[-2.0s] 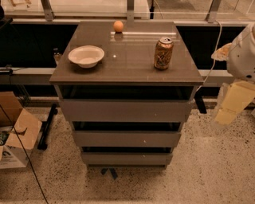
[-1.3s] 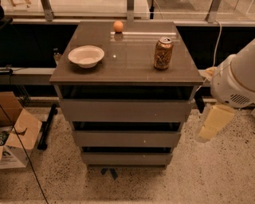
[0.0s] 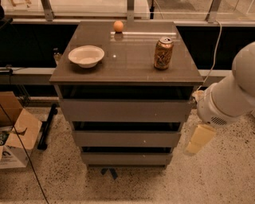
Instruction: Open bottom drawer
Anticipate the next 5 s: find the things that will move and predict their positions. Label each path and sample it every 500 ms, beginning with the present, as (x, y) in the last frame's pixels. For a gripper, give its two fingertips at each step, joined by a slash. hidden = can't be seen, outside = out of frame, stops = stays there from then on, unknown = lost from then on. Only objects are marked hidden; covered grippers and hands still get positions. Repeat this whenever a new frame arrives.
robot gripper with yellow fingers: (190, 153)/(193, 95) (184, 154)/(191, 101) (178, 156)/(190, 107) (177, 157)/(190, 108) (173, 159)/(190, 112) (165, 161)/(187, 118) (162, 163)/(185, 125) (161, 165)/(184, 130) (160, 167)/(181, 133) (158, 169)/(178, 136) (155, 171)/(174, 139)

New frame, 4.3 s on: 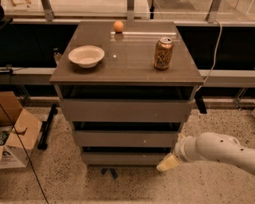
robot gripper with yellow fingers: (159, 169)/(179, 135) (156, 170)/(175, 138) (153, 172)/(171, 142) (152, 173)/(169, 143) (151, 174)/(167, 145) (150, 175)/(166, 147) (152, 175)/(167, 149) (153, 174)/(168, 150) (153, 174)/(168, 150) (153, 173)/(168, 150) (151, 172)/(166, 151)

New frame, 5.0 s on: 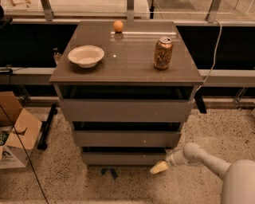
grey drawer: (126, 157) (126, 157) (126, 157) (126, 157) (126, 159) (126, 160) (126, 162) (126, 162) (126, 162) (126, 164) (126, 166)
robot gripper with yellow fingers: (151, 172)/(166, 151) (147, 170)/(161, 150) (144, 169)/(159, 150) (146, 165)/(156, 151) (150, 160)/(153, 155) (147, 163)/(152, 156) (144, 166)/(151, 157) (142, 172)/(154, 153) (141, 178)/(153, 155) (144, 178)/(151, 162) (147, 179)/(149, 170)

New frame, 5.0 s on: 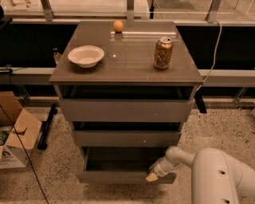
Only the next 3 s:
grey drawer: (126, 166) (126, 171) (126, 172) (126, 172) (126, 173) (126, 174) (126, 177)
robot gripper with yellow fingers: (147, 179)/(149, 170) (147, 191)/(149, 179) (145, 198)/(150, 179) (144, 202)/(152, 178) (145, 202)/(153, 181) (146, 202)/(154, 183) (147, 202)/(154, 186)

